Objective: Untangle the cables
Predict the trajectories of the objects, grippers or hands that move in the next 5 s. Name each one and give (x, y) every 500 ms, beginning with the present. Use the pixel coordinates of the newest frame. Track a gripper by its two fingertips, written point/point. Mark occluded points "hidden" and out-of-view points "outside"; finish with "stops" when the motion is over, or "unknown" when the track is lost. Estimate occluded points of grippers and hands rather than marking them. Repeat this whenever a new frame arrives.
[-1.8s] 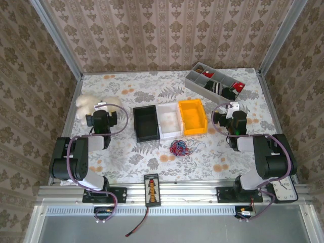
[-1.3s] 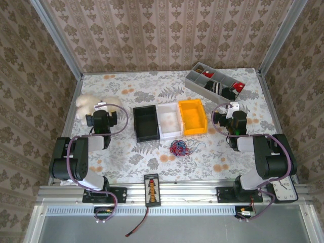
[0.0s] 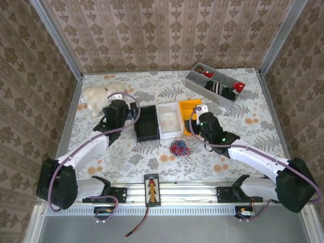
blue cable: (183, 147) (183, 147) (183, 147) (183, 145) (183, 144) (182, 143) stops
red cable: (178, 149) (178, 149) (178, 149) (177, 147) (177, 146) (176, 145) (176, 145) (175, 145) (174, 144) (172, 143) (171, 142)
red and black cable bundle: (180, 148) (180, 148) (181, 148) (180, 146) (180, 144) (179, 143) (179, 143) (178, 143) (176, 142) (175, 141) (173, 140)
robot's left gripper: (112, 107)/(131, 104) (159, 127)/(174, 136) (172, 138)/(182, 149) (173, 142)/(181, 151) (179, 141)/(179, 141) (175, 144)/(175, 144) (175, 144)/(175, 144) (174, 143)/(175, 144) (157, 130)/(168, 137) (165, 141)/(172, 146) (166, 141)/(166, 141)
robot's right gripper: (188, 119)/(198, 117) (195, 134)/(205, 134) (196, 140)/(204, 140) (201, 142)/(201, 142) (212, 134)/(212, 134) (209, 128)/(218, 131) (190, 132)/(196, 132) (187, 138)/(188, 138) (193, 138)/(193, 138) (193, 138)/(193, 138) (200, 137)/(200, 137)

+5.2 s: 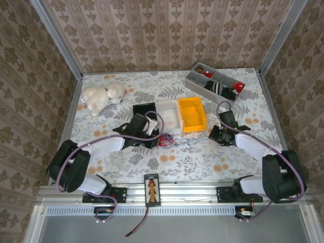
black bin: (145, 120) (143, 114) (142, 112) (143, 110) (143, 110) (144, 107) (144, 107) (144, 107) (144, 107) (154, 109) (158, 110)
white bin: (169, 117) (167, 116) (166, 115) (165, 114) (165, 114) (166, 111) (166, 111) (166, 111) (166, 111) (177, 112) (181, 112)
yellow bin: (192, 114) (190, 117) (188, 118) (188, 118) (188, 118) (188, 116) (188, 116) (188, 116) (188, 116) (200, 114) (205, 113)
blue cable: (181, 139) (211, 141) (228, 149) (221, 139) (209, 80) (195, 99) (191, 110) (187, 117) (186, 117) (198, 115) (203, 114)
blue cable: (175, 141) (166, 141) (150, 143) (166, 145) (166, 142) stops
red cable: (163, 142) (154, 138) (144, 137) (158, 138) stops
red and black cable bundle: (165, 140) (156, 137) (145, 134) (160, 135) (162, 134) stops
robot's left gripper: (157, 141)/(157, 141) (147, 140)/(147, 140) (134, 140)/(134, 140) (152, 143)/(152, 143) (152, 134)/(153, 134) (151, 133)/(151, 133) (151, 133)/(151, 133) (150, 134)/(150, 134) (151, 135)/(151, 135) stops
robot's right gripper: (213, 137)/(213, 137) (247, 139)/(247, 139) (261, 144)/(261, 144) (237, 119)/(237, 119) (227, 70)/(227, 70) (207, 76)/(207, 76) (201, 93)/(201, 93) (192, 105)/(201, 107) (195, 111)/(206, 114) (212, 115)/(223, 118) (188, 121)/(198, 120)

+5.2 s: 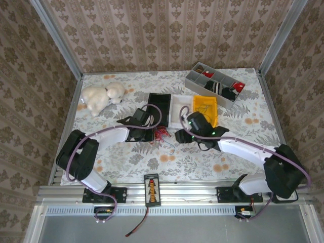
blue cable: (166, 142) (164, 140) (164, 138) (164, 138) (164, 138) (170, 136) (184, 135) (205, 135) (227, 135) (234, 121) (229, 98)
red cable: (157, 136) (156, 138) (156, 138) (156, 138) (156, 138) (157, 138) (155, 137) (143, 136) (131, 135) (140, 136) (160, 137)
red and black cable bundle: (160, 133) (159, 133) (159, 133) (159, 133) (159, 133) (159, 133) (158, 132) (147, 131) (136, 129) (145, 130) (163, 132)
robot's left gripper: (152, 137)/(152, 137) (151, 140)/(151, 140) (151, 140)/(151, 140) (151, 140)/(151, 140) (151, 140)/(151, 140) (151, 140)/(151, 140) (150, 140)/(151, 140) (140, 140)/(140, 140) (120, 143)/(120, 143) (127, 142)/(127, 142) (153, 142)/(153, 142)
robot's right gripper: (177, 135)/(185, 132) (165, 146)/(171, 142) (168, 143)/(174, 140) (170, 139)/(177, 135) (171, 143)/(177, 140) (188, 137)/(188, 137) (217, 134)/(217, 134) (233, 137)/(233, 137) (254, 140)/(254, 140) (254, 132)/(254, 132) (251, 79)/(251, 79)

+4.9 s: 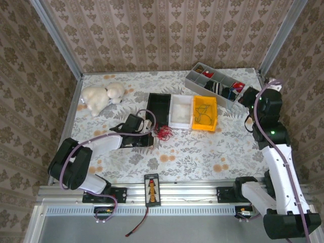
blue cable: (233, 104) (214, 76) (208, 98) (205, 108) (201, 108) (201, 110) (201, 111) (201, 112) (201, 112) (203, 113) (204, 113)
robot's right gripper: (251, 89)/(251, 89) (236, 60)/(236, 60) (226, 90)/(226, 90) (233, 103)/(233, 103) (217, 108)/(217, 108) (207, 114)/(209, 114) (195, 104)/(204, 104) (182, 103)/(189, 101) (187, 102)/(187, 102) (202, 104)/(202, 104) (199, 113)/(199, 113)

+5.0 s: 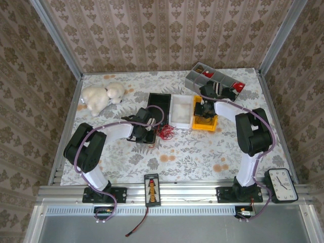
red cable: (160, 137) (160, 137) (162, 137) (161, 137) (160, 138) (155, 139) (148, 138) (135, 132) (122, 126) (115, 120) (135, 115)
red and black cable bundle: (165, 132) (165, 132) (166, 132) (165, 132) (163, 132) (164, 133) (175, 135) (183, 135) (191, 135) (196, 135) (189, 135)
robot's left gripper: (153, 141)/(153, 141) (153, 141)/(153, 141) (155, 142)/(156, 142) (156, 143)/(156, 143) (155, 145)/(155, 145) (145, 142)/(145, 142) (127, 140)/(127, 140) (113, 143)/(113, 143) (94, 142)/(94, 141) (100, 131)/(100, 130) (114, 110)/(114, 110)
robot's right gripper: (199, 113)/(199, 113) (197, 105)/(204, 106) (192, 111)/(199, 112) (169, 129)/(175, 128) (167, 128)/(170, 128) (174, 131)/(174, 131) (195, 135)/(195, 135) (207, 135)/(207, 135) (214, 138)/(214, 138) (215, 139)/(215, 139) (193, 139)/(193, 139)

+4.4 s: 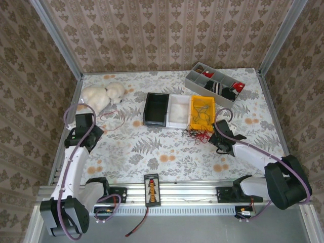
red cable: (111, 120) (131, 116) (151, 112) (164, 110) (173, 111) (176, 111) (179, 111) (182, 112) (182, 112) (182, 112) (184, 110)
red and black cable bundle: (198, 135) (190, 135) (183, 136) (180, 136) stops
robot's left gripper: (94, 134)/(94, 134) (110, 112)/(110, 111) (129, 113)/(129, 113) (138, 112)/(138, 112) (146, 111)/(146, 111) (156, 106)/(156, 106) (170, 100)/(170, 100) (180, 99)/(180, 99) (176, 102)/(176, 102) (176, 99)/(180, 100) (176, 98)/(185, 99)
robot's right gripper: (218, 139)/(218, 139) (195, 139)/(195, 139) (192, 131)/(200, 132) (204, 125)/(213, 127) (206, 125)/(215, 128) (206, 126)/(214, 128) (206, 126)/(213, 128) stops

